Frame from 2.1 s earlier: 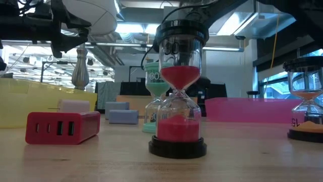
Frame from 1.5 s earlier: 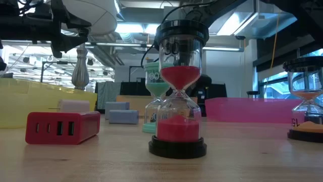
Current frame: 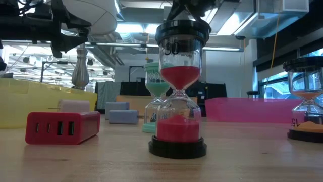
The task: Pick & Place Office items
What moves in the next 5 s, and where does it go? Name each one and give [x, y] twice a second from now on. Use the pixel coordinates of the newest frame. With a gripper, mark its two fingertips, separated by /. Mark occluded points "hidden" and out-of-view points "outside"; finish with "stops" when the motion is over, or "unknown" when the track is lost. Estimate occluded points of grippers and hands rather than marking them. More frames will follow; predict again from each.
orange sand hourglass: [308, 99] [308, 99] [308, 99] [308, 99] [308, 99] [308, 99] [306, 99] [300, 95] [286, 76] [271, 58] [271, 79]
robot's right gripper: [166, 24]/[179, 38] [196, 7]/[206, 20] outside/[241, 6] [255, 39]/[269, 58] [268, 46]/[279, 69] [281, 60]/[292, 82] [303, 77]/[311, 91] [294, 78]/[300, 88] [276, 53]/[283, 61] [263, 51]/[274, 54] [260, 71]/[272, 71]

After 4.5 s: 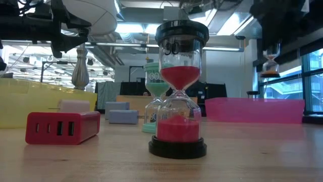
orange sand hourglass: [271, 58] [271, 79] [268, 98] [266, 104] stops
robot's right gripper: [263, 51]/[274, 54] [260, 71]/[272, 71] [260, 93]/[273, 93] [258, 97]/[271, 97] [255, 93]/[269, 94] [253, 73]/[270, 77] [262, 50]/[275, 58] [322, 50]/outside outside outside outside

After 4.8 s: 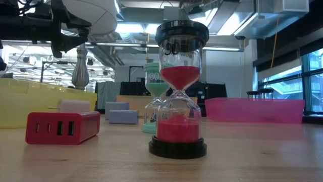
small red charger: hidden hidden hidden [299, 65] [226, 32] [190, 24] hidden hidden hidden [175, 17] [173, 17]
robot's left gripper: [88, 39]/[91, 25] [88, 39]/[91, 25] [88, 39]/[91, 25] [88, 39]/[91, 25] [88, 39]/[91, 23] [98, 33]/[95, 14] [121, 23]/[124, 8] [149, 19]/[163, 8] [167, 21]/[182, 7] [171, 26]/[185, 11] [173, 24]/[182, 14]
robot's right gripper: outside outside outside [296, 49]/[302, 64] [204, 12]/[212, 32] [179, 13]/[186, 28] [177, 20]/[185, 33] [177, 21]/[185, 32] [172, 8]/[178, 20] [171, 2]/[176, 15] [171, 3]/[177, 16]

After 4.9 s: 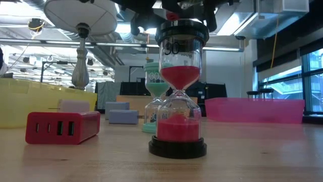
robot's left gripper: [173, 24]/[183, 13] [171, 23]/[179, 16] [170, 25]/[176, 23] [171, 25]/[177, 23] [157, 52]/[162, 51] [146, 93]/[153, 92] [142, 102]/[149, 102] [146, 94]/[156, 93] [158, 49]/[164, 42] [150, 33]/[153, 20] [138, 16]/outside
robot's right gripper: [171, 2]/[176, 15] [172, 6]/[178, 20] [171, 14]/[177, 28] [170, 14]/[178, 33] [176, 25]/[186, 46] [179, 29]/[191, 50] [179, 29]/[191, 50] [179, 28]/[190, 50] [183, 18]/[190, 44] [187, 21]/[186, 40] [161, 61]/[166, 68]

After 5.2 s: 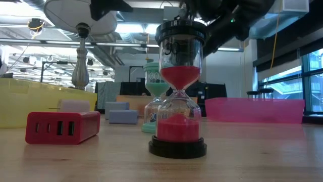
orange sand hourglass: [266, 104] [266, 104] [266, 104] [266, 104] [266, 104] [266, 104] [266, 104] [266, 104] [267, 109] [269, 115] hidden
black sand hourglass: hidden hidden hidden hidden hidden hidden [213, 78] [224, 91] [223, 97] [219, 96] [213, 92]
robot's right gripper: [156, 72]/[163, 77] [153, 84]/[161, 88] [152, 88]/[160, 94] [151, 86]/[156, 91] [153, 81]/[158, 85] [176, 63]/[181, 66] [214, 68]/[220, 70] [219, 83]/[227, 84] [217, 89]/[225, 91] [212, 89]/[220, 91] [207, 84]/[215, 85]

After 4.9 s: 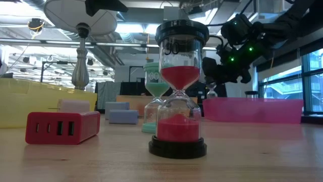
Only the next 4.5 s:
black sand hourglass: [212, 90] [215, 98] [217, 103] stops
robot's left gripper: [128, 10]/outside [128, 10]/outside [128, 10]/outside [128, 10]/outside [128, 10]/outside [127, 8]/outside [135, 14]/outside [142, 25]/[139, 1] [137, 7]/outside [136, 7]/outside
robot's right gripper: [206, 83]/[214, 84] [212, 90]/[221, 91] [214, 93]/[223, 95] [213, 94]/[222, 96] [211, 93]/[224, 96] [210, 61]/[221, 71] [221, 13]/[223, 34] [211, 23]/[211, 38] [178, 36]/[171, 53] [168, 28]/[162, 52]

